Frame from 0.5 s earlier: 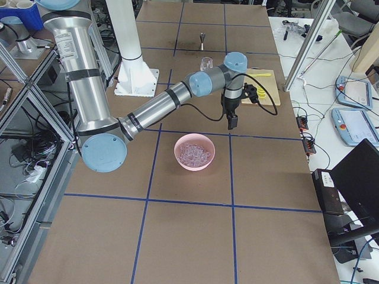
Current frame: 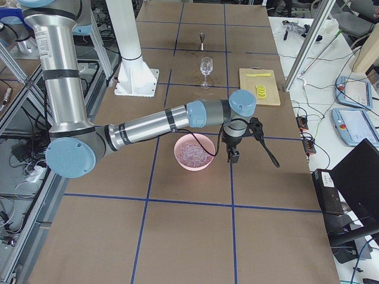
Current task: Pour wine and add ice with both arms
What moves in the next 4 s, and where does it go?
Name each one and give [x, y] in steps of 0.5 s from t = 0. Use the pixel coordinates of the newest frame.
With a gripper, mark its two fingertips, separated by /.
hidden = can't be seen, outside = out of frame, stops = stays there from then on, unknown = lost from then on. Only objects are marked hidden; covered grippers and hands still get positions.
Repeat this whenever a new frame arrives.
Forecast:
robot's right gripper: [223, 144]/[229, 163] [220, 159]/[224, 178] [219, 163]/[221, 183] [217, 164]/[220, 184] [215, 171]/[217, 192] [217, 175]/[218, 196] stops

